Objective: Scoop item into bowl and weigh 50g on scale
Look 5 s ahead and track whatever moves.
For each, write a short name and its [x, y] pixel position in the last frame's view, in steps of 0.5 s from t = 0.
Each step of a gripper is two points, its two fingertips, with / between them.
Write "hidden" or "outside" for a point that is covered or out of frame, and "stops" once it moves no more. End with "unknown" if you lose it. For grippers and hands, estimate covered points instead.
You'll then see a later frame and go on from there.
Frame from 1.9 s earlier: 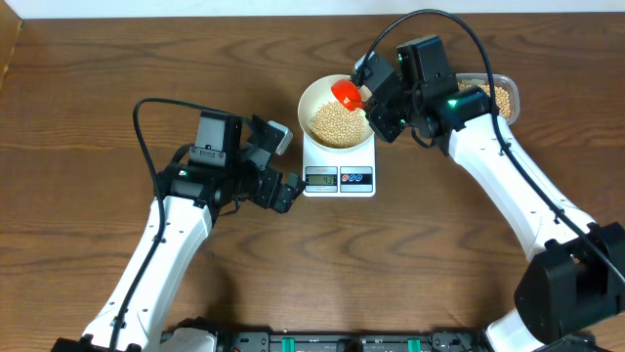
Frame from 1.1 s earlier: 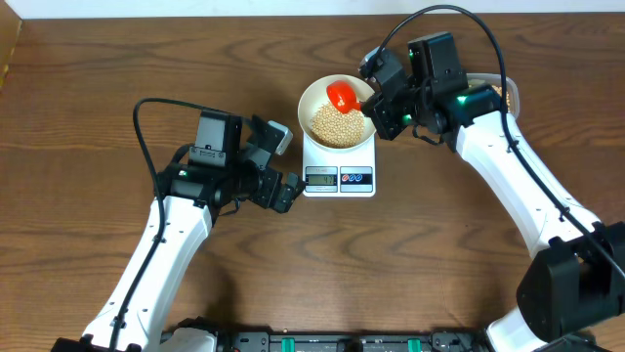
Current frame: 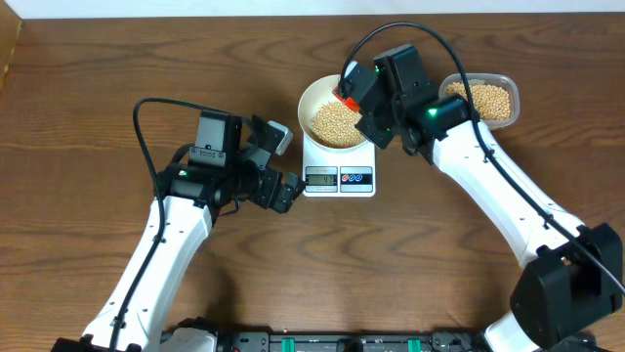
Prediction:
red measuring scoop: [352, 103] [407, 101] [463, 99] [481, 99] [474, 100] [472, 100] [472, 100] [478, 99] [483, 96] [483, 90] [462, 81]
robot's right gripper: [363, 110]/[363, 110] [393, 77]/[393, 77] [489, 102]/[489, 102] [480, 109]/[480, 109] [477, 105]/[477, 105] [472, 104]/[472, 104] [474, 104]/[474, 104] [473, 104]/[473, 104] [500, 103]/[500, 103] [498, 98]/[498, 98] [488, 91]/[488, 91]

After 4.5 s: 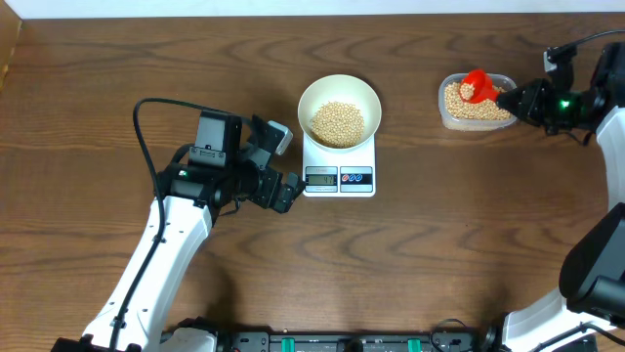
red measuring scoop: [483, 90] [462, 81] [418, 79] [368, 87] [353, 95] stops
robot's right gripper: [498, 98]/[498, 98] [488, 91]/[488, 91] [440, 89]/[440, 89] [385, 96]/[385, 96] [372, 102]/[372, 102] [370, 102]/[370, 102] [361, 108]/[361, 108] [360, 109]/[360, 109] [366, 104]/[366, 104] stops

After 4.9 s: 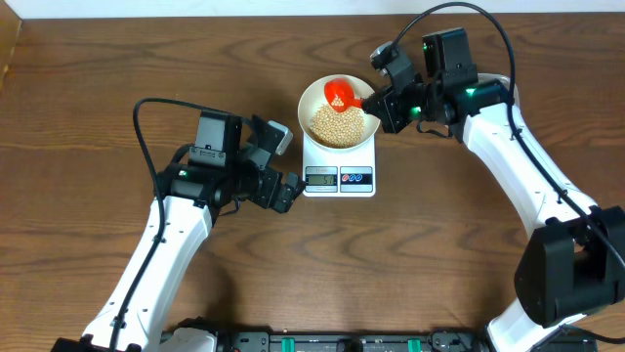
red measuring scoop: [347, 98] [356, 87] [432, 66] [487, 80] [492, 82] [489, 82] [485, 72] [431, 47] [378, 46] [347, 69] [347, 90]
robot's right gripper: [364, 105]/[364, 105] [379, 93]/[379, 93] [459, 80]/[459, 80] [506, 91]/[506, 91] [509, 87]/[509, 87] [491, 95]/[491, 95] [497, 92]/[497, 92] [438, 51]/[438, 51] [380, 52]/[380, 52] [362, 83]/[362, 83] [363, 101]/[363, 101]

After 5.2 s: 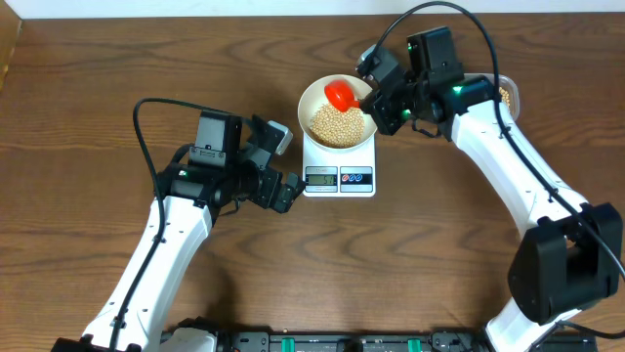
red measuring scoop: [347, 98] [349, 103] [344, 103] [346, 102] [348, 102] [345, 103] [340, 107] [337, 112] [334, 116] [336, 112] [340, 101]
robot's right gripper: [362, 106]/[362, 106] [362, 109]/[362, 109] [357, 110]/[357, 110] [359, 108]/[359, 108] [360, 108]/[360, 108] [357, 109]/[357, 109] [354, 112]/[354, 112] [349, 121]/[349, 121] [344, 125]/[344, 125] [358, 112]/[358, 112] [359, 106]/[359, 106]

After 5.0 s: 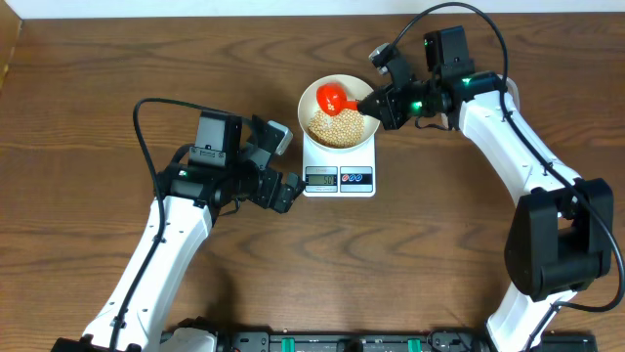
red measuring scoop: [340, 101] [350, 87] [408, 65] [465, 77] [499, 84] [496, 83] [491, 90] [494, 100] [500, 111] [492, 113] [492, 113]
robot's right gripper: [359, 106]/[359, 106] [372, 94]/[372, 94] [436, 77]/[436, 77] [505, 92]/[505, 92] [515, 93]/[515, 93] [503, 96]/[503, 96] [498, 100]/[498, 100] [513, 107]/[513, 107] [501, 104]/[520, 123] [515, 107]/[542, 142] [544, 95]/[577, 126]

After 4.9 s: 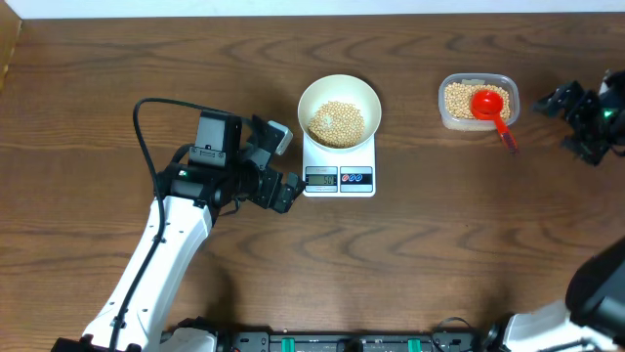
robot's left gripper: [263, 166]/[302, 186] [264, 166]/[302, 186] [263, 166]/[302, 186] [264, 166]/[302, 186] [264, 166]/[302, 186] [264, 166]/[302, 186] [264, 166]/[302, 186] [264, 166]/[302, 186] [264, 166]/[302, 186] [245, 152]/[289, 178] [181, 170]/[237, 185]
robot's right gripper: [536, 102]/[566, 135] [570, 90]/[622, 112] [588, 105]/outside [556, 145]/outside [519, 182]/[580, 196] [496, 190]/[550, 202] stops

